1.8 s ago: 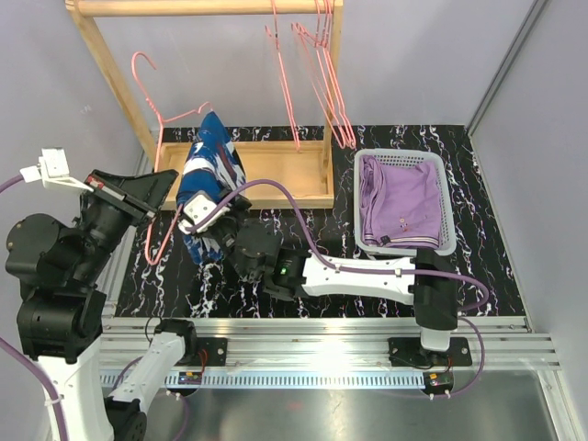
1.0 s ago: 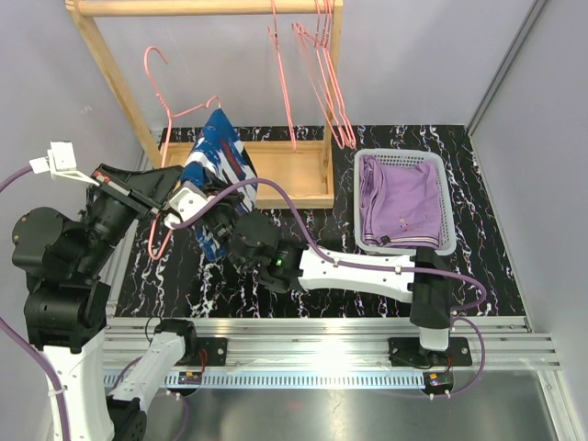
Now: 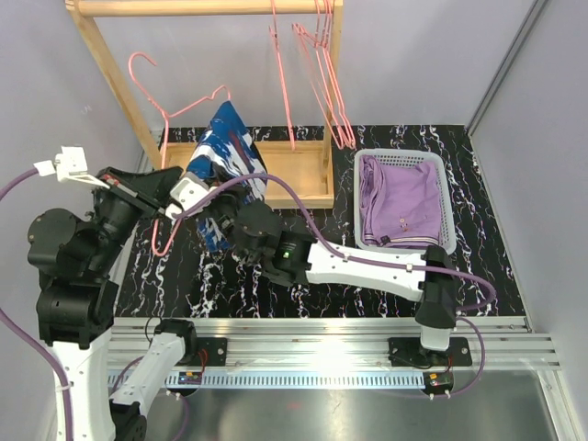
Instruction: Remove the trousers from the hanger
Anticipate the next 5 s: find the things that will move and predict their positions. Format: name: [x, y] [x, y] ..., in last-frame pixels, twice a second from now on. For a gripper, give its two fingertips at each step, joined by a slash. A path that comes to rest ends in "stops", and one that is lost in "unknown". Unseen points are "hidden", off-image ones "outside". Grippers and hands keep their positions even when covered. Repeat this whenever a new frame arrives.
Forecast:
blue patterned trousers: [225, 175] [237, 188] [250, 154] [345, 172] [411, 196] [407, 184] [473, 204] [444, 208] [453, 212] [447, 211] [421, 206]
pink wire hanger: [176, 150] [205, 158] [207, 168] [207, 172] [204, 173] [200, 174] [203, 174] [211, 178] [211, 180] stops
robot's left gripper: [179, 165]/[179, 165] [193, 174]/[193, 174] [201, 182]/[202, 182] [196, 185]/[196, 185] [191, 186]/[191, 186] [188, 186]/[188, 186] [192, 186]/[192, 186] [197, 194]/[197, 194] [197, 195]/[197, 195] stops
robot's right gripper: [209, 165]/[211, 162] [245, 150]/[248, 148] [254, 97]/[258, 95] [360, 103]/[364, 101] [439, 141]/[443, 140] [434, 146]/[438, 145] [482, 159]/[486, 159] [440, 180]/[443, 180] [474, 180]/[477, 180] [494, 169]/[498, 169] [413, 173]/[415, 172]

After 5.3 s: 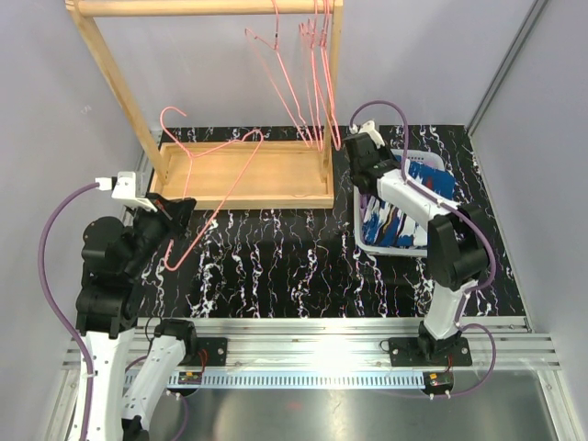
pink wire hanger: [209, 186] [194, 182] [179, 176] [169, 168] [170, 142] [201, 99] [239, 74] [262, 74] [262, 74] [268, 74] [271, 74]
robot's left gripper: [194, 198]/[194, 198] [183, 196]/[183, 196] [169, 191]/[169, 191] [158, 182]/[159, 182] [162, 163]/[162, 163] [181, 109]/[182, 109] [247, 81]/[248, 81] [253, 92]/[255, 93] [192, 94]/[233, 94] [117, 214]/[159, 199] [108, 271]/[150, 258]
robot's right gripper: [400, 168]/[402, 167] [380, 168]/[411, 167] [387, 154]/[417, 160] [376, 184]/[403, 191] [408, 138]/[442, 147] [400, 205]/[426, 202] [394, 232]/[417, 223] [393, 242]/[416, 233] [428, 215]/[466, 215] [455, 224]/[500, 228] [456, 254]/[501, 257]

